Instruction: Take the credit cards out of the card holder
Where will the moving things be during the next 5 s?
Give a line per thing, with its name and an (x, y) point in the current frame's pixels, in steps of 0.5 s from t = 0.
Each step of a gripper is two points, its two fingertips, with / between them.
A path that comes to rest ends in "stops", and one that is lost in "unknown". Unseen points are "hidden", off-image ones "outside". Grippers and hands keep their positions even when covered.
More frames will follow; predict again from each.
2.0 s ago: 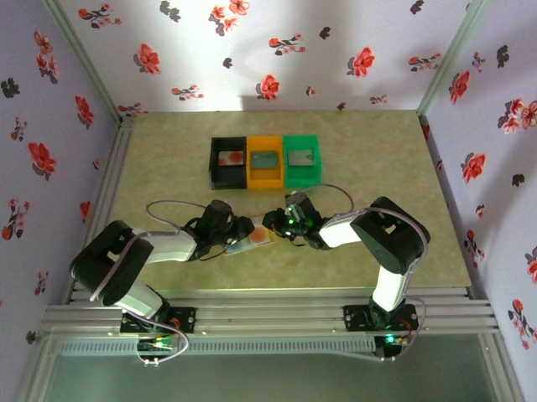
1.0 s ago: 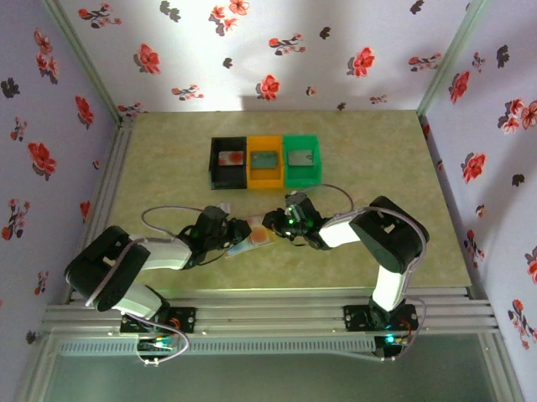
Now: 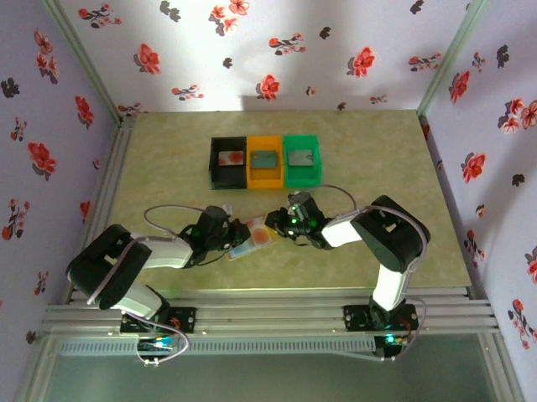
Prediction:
white card with red circles: (259, 232) (260, 233) (264, 233) (267, 234) stops
robot's left gripper: (251, 232)/(251, 232) (252, 232)/(252, 232) (256, 231)/(257, 230) (259, 231)/(259, 231) (258, 232)/(259, 232) (259, 230)/(259, 230) (258, 232)/(261, 230) (261, 234)/(266, 231) (259, 233)/(264, 230) (265, 226)/(270, 223) (261, 233)/(267, 229)
robot's right gripper: (266, 221)/(268, 223) (272, 220)/(274, 221) (265, 217)/(267, 219) (263, 221)/(265, 222) (267, 221)/(268, 221) (269, 219)/(270, 220) (275, 222)/(277, 223) stops

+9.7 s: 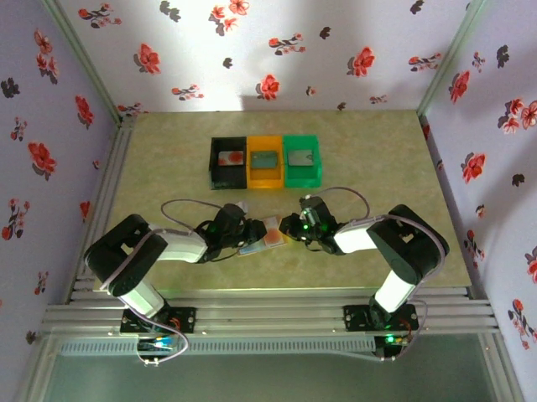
white card with red circles: (272, 232) (272, 231) (272, 230) (272, 230) (271, 230) (271, 231) (272, 235) (270, 235) (265, 226) (261, 218) (262, 217)
robot's left gripper: (262, 232)/(267, 230) (263, 230)/(266, 228) (265, 227)/(267, 226) (264, 230)/(267, 228) (265, 230)/(265, 230) (265, 231)/(265, 231) (266, 233)/(266, 232) (264, 233)/(264, 233) (255, 226)/(256, 226) (252, 216)/(252, 216) (255, 215)/(255, 215)
robot's right gripper: (280, 226)/(281, 227) (280, 226)/(281, 227) (280, 226)/(281, 227) (280, 226)/(281, 227) (280, 226)/(281, 227) (281, 228)/(281, 228) (269, 222)/(269, 222) (274, 227)/(274, 227) (277, 225)/(277, 225) (271, 214)/(281, 218) (265, 218)/(271, 220)

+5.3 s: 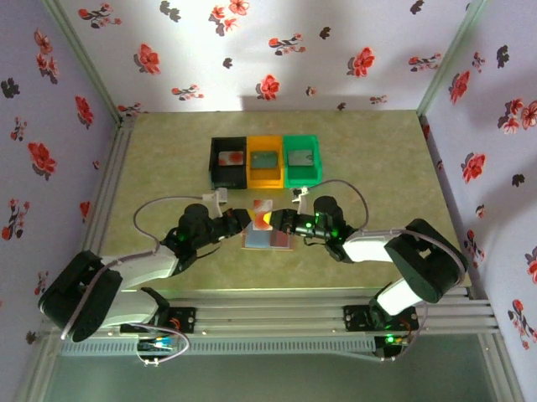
white card with red circles: (263, 215) (260, 220) (257, 239) (256, 245) (255, 251) (246, 239) (230, 198) (228, 175) (230, 157) (232, 153) (233, 153)
robot's left gripper: (254, 214)/(255, 214) (232, 204)/(250, 201) (230, 228)/(249, 233) (243, 238)/(252, 240) (251, 245)/(251, 245) (243, 235)/(244, 235) (223, 199)/(223, 199) (217, 149)/(217, 149) (224, 147)/(225, 147) (226, 144)/(227, 144) (229, 147)/(230, 145)
robot's right gripper: (265, 218)/(266, 218) (263, 220)/(263, 220) (260, 240)/(260, 240) (258, 248)/(258, 248) (257, 252)/(257, 252) (267, 238)/(272, 228) (288, 212)/(305, 203) (304, 205)/(326, 197) (303, 208)/(323, 199) stops

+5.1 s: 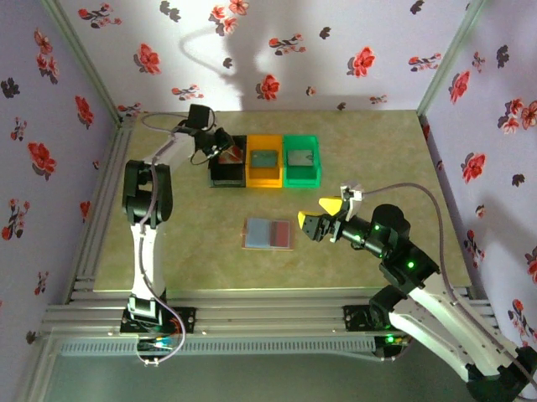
robot's left gripper: (229, 147)/(232, 145) (226, 144)/(231, 140) (218, 129)/(231, 123) (224, 206)/(245, 200) (231, 239)/(254, 233) (230, 244)/(254, 238) stops
robot's right gripper: (301, 212)/(320, 201) (301, 213)/(319, 202) (298, 212)/(320, 206) (286, 221)/(305, 225) (280, 228)/(295, 233) (280, 228)/(292, 233) (280, 232)/(291, 235) (280, 231)/(288, 234) stops

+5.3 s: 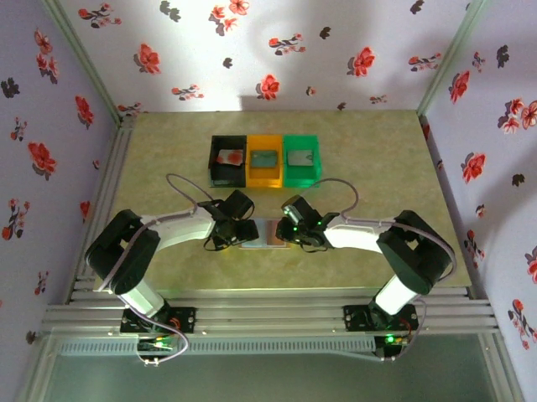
brown card holder with clear sleeves: (264, 234) (260, 234) (256, 234) (255, 234) (255, 234) (253, 235) (258, 234) (263, 233) stops
robot's left gripper: (230, 246)/(252, 239) (230, 246)/(252, 239) (230, 246)/(252, 239) (230, 243)/(250, 233) (227, 245)/(245, 234) (220, 245)/(237, 233) (220, 247)/(237, 235) (219, 249)/(237, 236) (221, 248)/(238, 235) (222, 249)/(241, 236) (222, 250)/(244, 239)
robot's right gripper: (281, 231)/(287, 233) (279, 232)/(282, 232) (273, 228)/(275, 229) (269, 227)/(271, 227) (259, 225)/(261, 225) (247, 227)/(249, 228) (246, 230)/(249, 231) (251, 233)/(255, 233) (257, 225)/(262, 225) (268, 221)/(277, 222) (264, 219)/(273, 219)

